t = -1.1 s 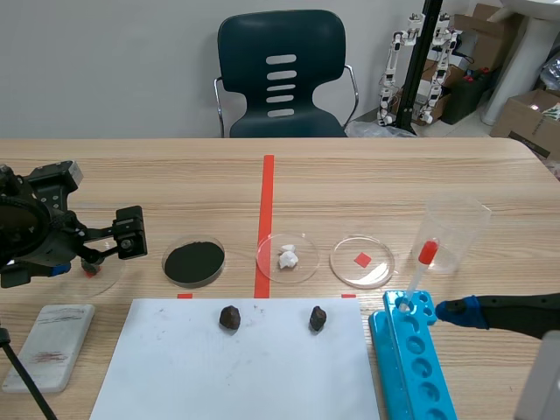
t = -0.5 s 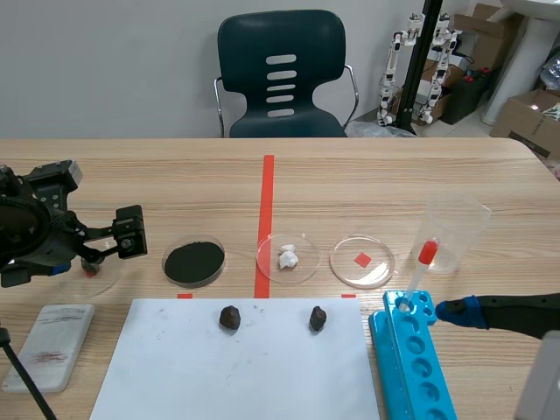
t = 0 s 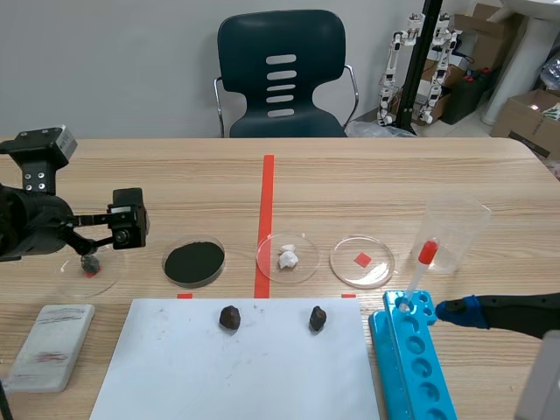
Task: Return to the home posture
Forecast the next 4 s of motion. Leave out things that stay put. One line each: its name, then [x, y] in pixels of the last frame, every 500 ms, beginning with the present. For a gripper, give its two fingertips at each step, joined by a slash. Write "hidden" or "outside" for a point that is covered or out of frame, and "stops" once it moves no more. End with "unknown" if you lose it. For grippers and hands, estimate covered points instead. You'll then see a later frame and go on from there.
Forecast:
robot's left gripper: [71, 233]/[141, 224] [57, 253]/[141, 269] [32, 292]/[134, 338] [3, 355]/outside [2, 354]/outside [7, 332]/[125, 398] stops

